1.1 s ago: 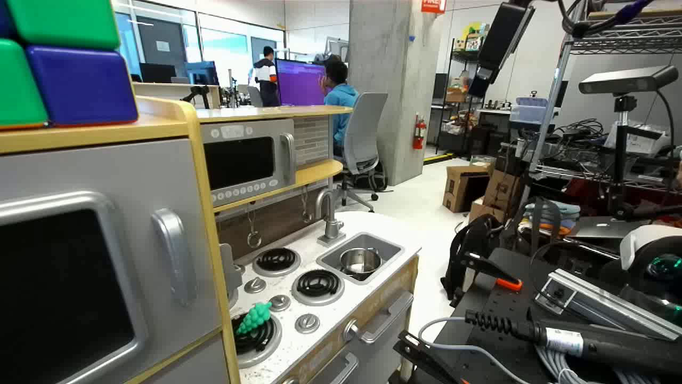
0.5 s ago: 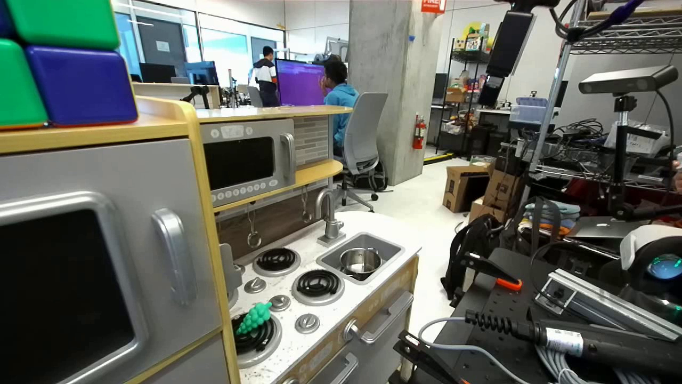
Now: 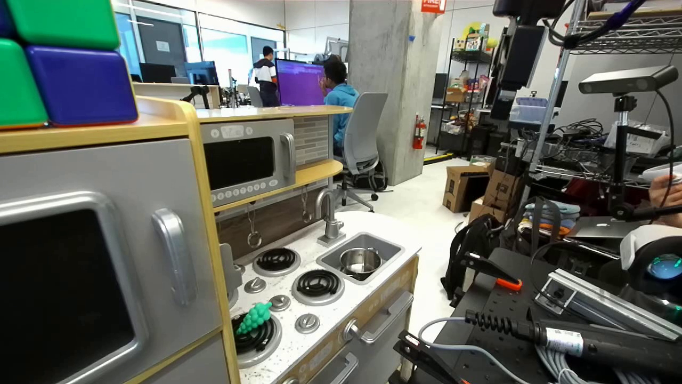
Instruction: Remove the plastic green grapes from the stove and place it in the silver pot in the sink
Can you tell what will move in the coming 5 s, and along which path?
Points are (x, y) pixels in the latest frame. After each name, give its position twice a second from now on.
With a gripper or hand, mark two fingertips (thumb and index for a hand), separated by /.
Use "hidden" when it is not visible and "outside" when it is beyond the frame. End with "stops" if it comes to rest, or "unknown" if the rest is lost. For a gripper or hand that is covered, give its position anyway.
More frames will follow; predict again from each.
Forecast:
human hand: (655, 178)/(651, 193) (619, 213)/(614, 225) (632, 219)/(626, 231) (648, 223)/(642, 234) (648, 225)/(640, 237) (636, 226)/(627, 239) (619, 230)/(610, 245) (607, 214)/(595, 231) (650, 192)/(632, 206) (624, 204)/(609, 220) (598, 216)/(586, 233)
gripper: (492, 104)/(497, 118) (449, 122)/(472, 137) (391, 150)/(423, 163) (355, 199)/(374, 219) (322, 218)/(328, 247) (287, 220)/(286, 252) (285, 254)/(284, 287) (282, 264)/(282, 298) (284, 264)/(280, 299) (282, 291)/(282, 328) (274, 278)/(277, 312)

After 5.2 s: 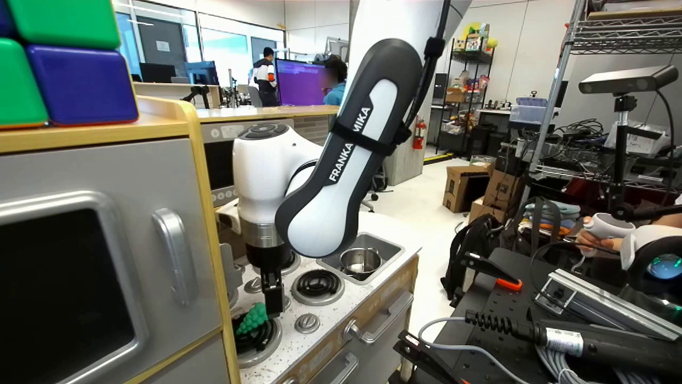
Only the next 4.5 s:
green plastic grapes: (254, 318) (251, 320) (252, 315) (298, 288) (372, 249) (385, 243) (380, 248) (370, 256) (364, 265) (362, 265)
human hand: (588, 221)/(576, 239) (584, 232)/(573, 250) (615, 211)/(604, 225) (637, 207)/(626, 219) (643, 222)/(631, 233) (613, 224)/(601, 234) (603, 230)/(591, 241) (597, 237)/(587, 248) (628, 205)/(617, 216) (647, 214)/(636, 224)
gripper: (270, 279)/(274, 313) (264, 292)/(269, 326) (262, 304)/(264, 321) (302, 274)/(303, 288) (382, 244)/(381, 255) (409, 239)/(405, 248) (382, 240)/(377, 249) (378, 260)/(373, 269) (370, 258)/(362, 273) (364, 249)/(362, 270)

